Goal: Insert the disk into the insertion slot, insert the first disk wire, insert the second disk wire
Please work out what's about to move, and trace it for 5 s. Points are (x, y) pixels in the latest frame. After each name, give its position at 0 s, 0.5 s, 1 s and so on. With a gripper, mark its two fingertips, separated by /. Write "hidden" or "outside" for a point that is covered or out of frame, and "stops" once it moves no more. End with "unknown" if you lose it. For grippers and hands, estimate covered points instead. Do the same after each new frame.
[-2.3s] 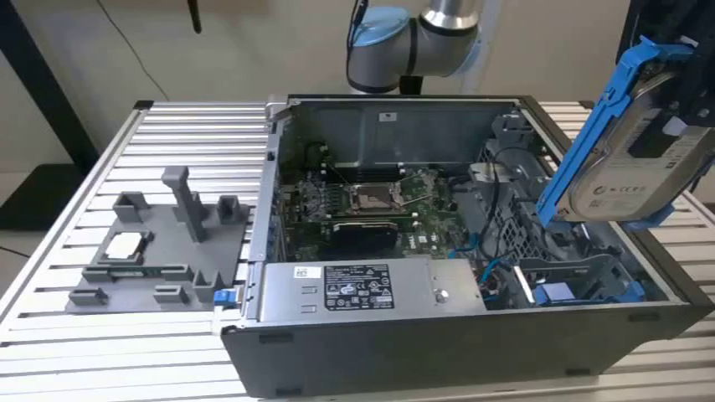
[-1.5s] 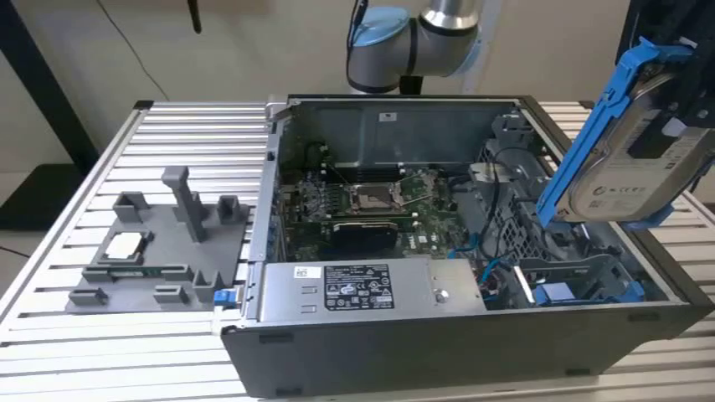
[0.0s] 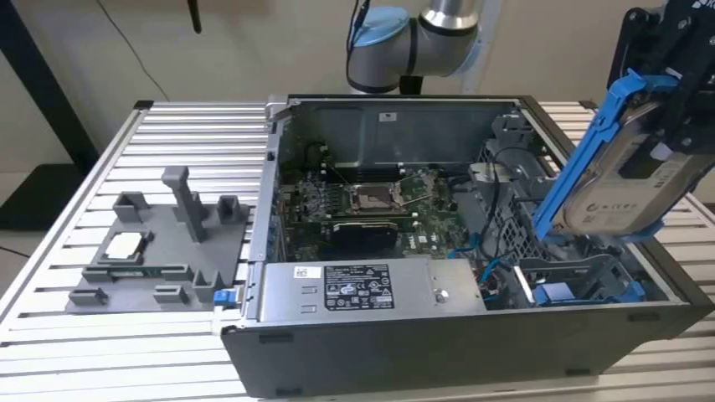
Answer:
hard disk in blue caddy: (626, 162) (622, 168) (619, 175) (615, 183) (610, 191) (605, 200) (600, 208) (596, 216) (591, 224) (587, 230) (583, 237)
gripper: (614, 157)/(631, 175) (612, 162)/(629, 180) (609, 167)/(626, 185) (606, 174)/(622, 192) (605, 183)/(621, 201) (601, 190)/(616, 209) (598, 198)/(613, 216) (596, 205)/(611, 224) (592, 212)/(607, 231) (588, 219)/(602, 238) (584, 225)/(597, 244)

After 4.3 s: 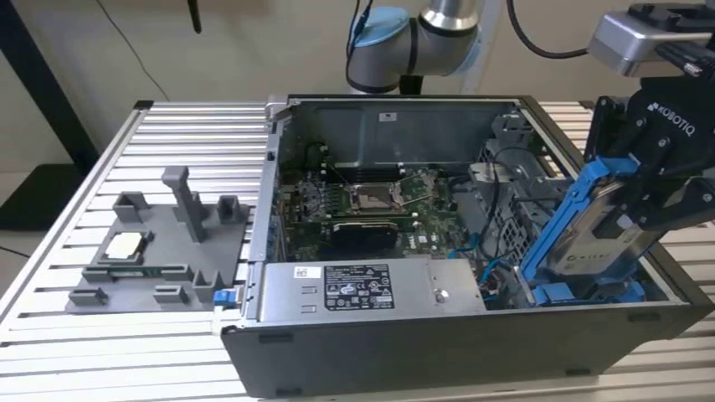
hard disk in blue caddy: (589, 228) (584, 234) (580, 241) (576, 248) (573, 252) (572, 253) (568, 267) (562, 285) stops
gripper: (590, 216)/(604, 235) (586, 223)/(599, 241) (582, 229)/(594, 247) (578, 234)/(590, 253) (574, 239)/(586, 258) (574, 240)/(586, 258) (572, 239)/(586, 260) (572, 230)/(592, 261) (577, 222)/(597, 252) (575, 211)/(595, 240) (569, 204)/(588, 233)

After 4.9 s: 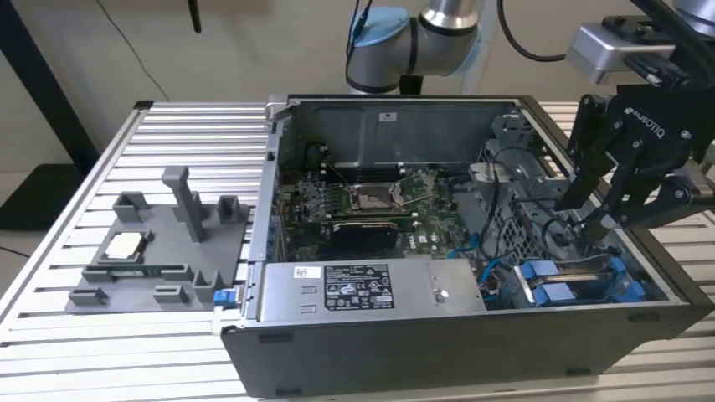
gripper: (570, 206)/(590, 234) (564, 199)/(583, 227) (559, 193)/(577, 220) (559, 188)/(576, 215) (561, 190)/(578, 217) (559, 191)/(576, 217) (562, 200)/(568, 210) (564, 202)/(569, 208) (568, 202)/(572, 209) (571, 205)/(575, 212) (573, 209)/(577, 216)

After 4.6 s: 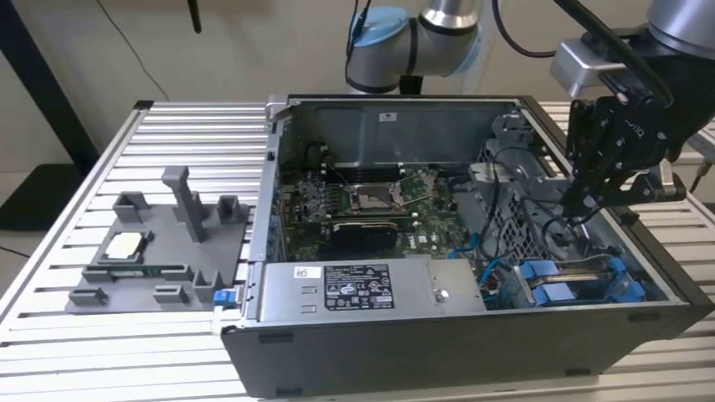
gripper: (571, 206)/(576, 213) (573, 209)/(578, 216) (577, 213)/(582, 220) (577, 218)/(581, 225) (581, 224)/(585, 231) (588, 231)/(593, 238) (595, 236)/(600, 243) (596, 238)/(600, 245) (595, 238)/(600, 246) stops

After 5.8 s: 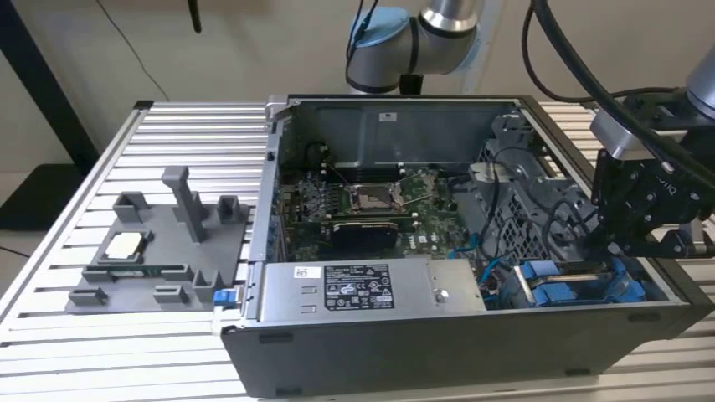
gripper: (594, 249)/(599, 256) (594, 251)/(599, 258) (594, 252)/(598, 260) (593, 253)/(597, 261) (592, 254)/(597, 262) (592, 254)/(596, 261) (590, 256)/(594, 264) (588, 258)/(593, 266) (593, 246)/(601, 260) (602, 234)/(610, 248) (607, 223)/(616, 236)

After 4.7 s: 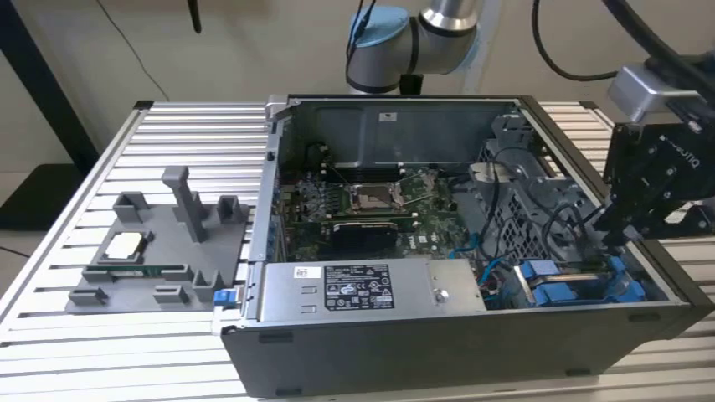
gripper: (604, 230)/(613, 243) (608, 219)/(617, 232) (604, 213)/(612, 225) (604, 206)/(612, 219) (613, 205)/(622, 217) (622, 205)/(631, 217) (626, 206)/(636, 219) (625, 203)/(634, 215) (625, 205)/(633, 217) (629, 210)/(632, 215) (623, 212)/(627, 217)

